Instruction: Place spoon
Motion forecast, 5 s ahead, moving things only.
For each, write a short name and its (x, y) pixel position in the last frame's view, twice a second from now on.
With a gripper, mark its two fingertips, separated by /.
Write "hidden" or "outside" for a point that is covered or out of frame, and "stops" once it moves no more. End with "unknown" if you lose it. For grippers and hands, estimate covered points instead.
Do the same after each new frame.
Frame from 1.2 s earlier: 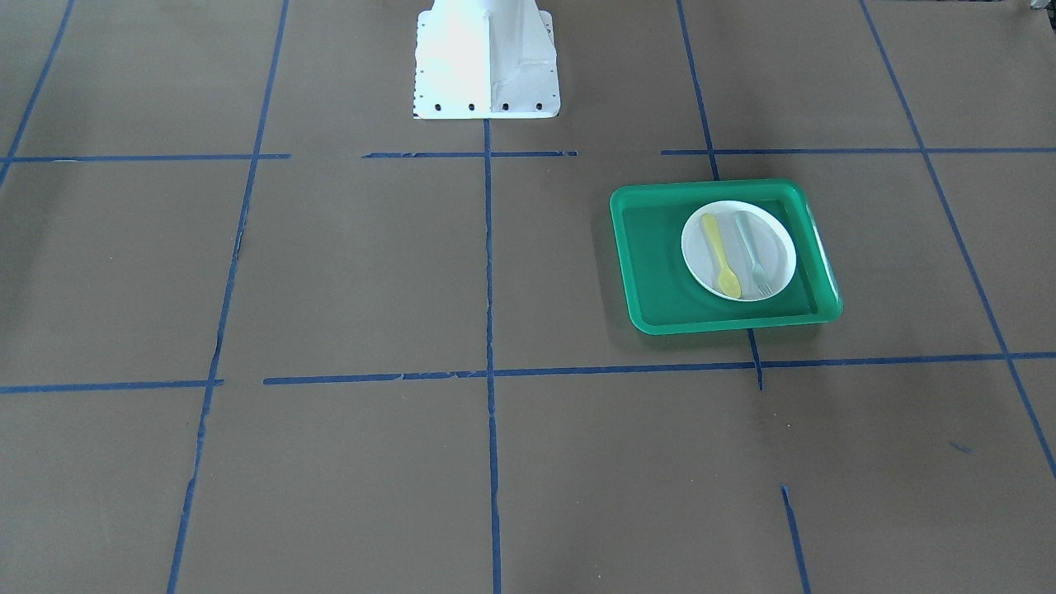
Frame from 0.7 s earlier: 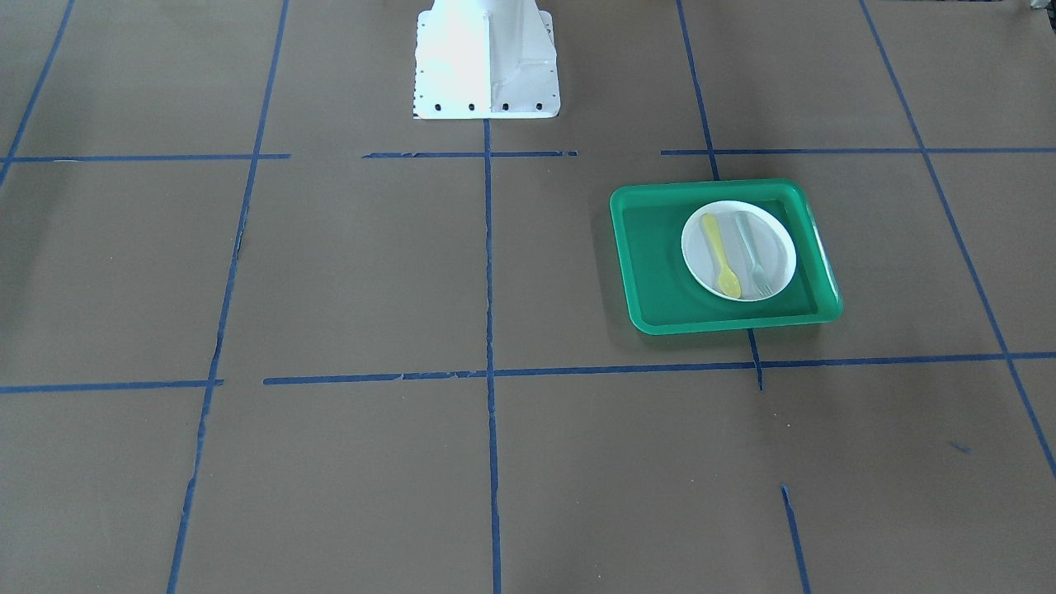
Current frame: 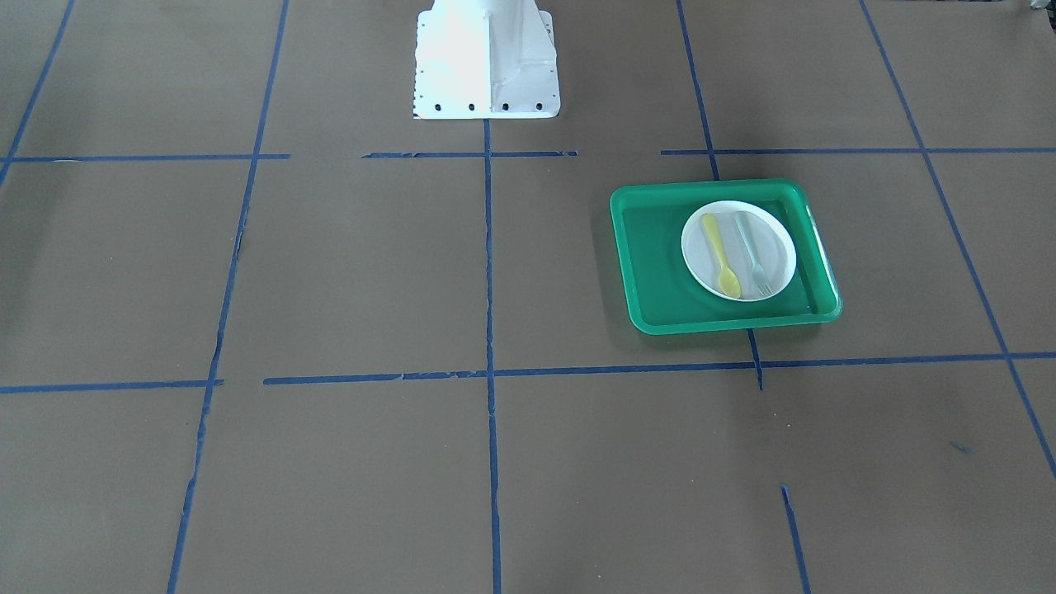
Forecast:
yellow plastic spoon: (721, 259) (721, 259) (721, 259) (721, 259) (721, 259) (721, 259) (721, 259) (717, 258) (708, 254) (700, 251) (687, 253)
robot's left gripper: outside outside/(998, 214) (915, 246)/(856, 237) (816, 259)/(761, 255) (767, 267)/(715, 267) (750, 266)/(705, 267) (733, 265)/(706, 266) (730, 265)/(705, 265) (723, 264)/(715, 264) (714, 253)/(705, 253) (662, 265)/(653, 266)

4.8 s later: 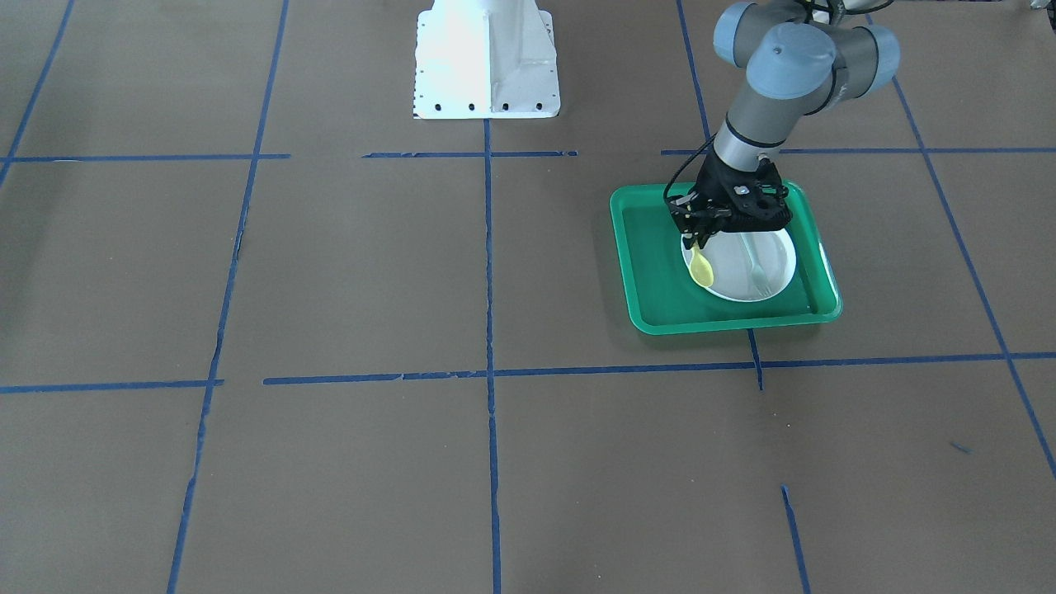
yellow plastic spoon: (695, 249) (677, 257) (660, 266) stops
robot's left gripper: (686, 255)/(677, 256) (653, 269)/(644, 270) (654, 272)/(646, 273) (661, 270)/(651, 271) (668, 265)/(645, 266) (754, 263)/(695, 263) (973, 262)/(901, 252) outside outside stops

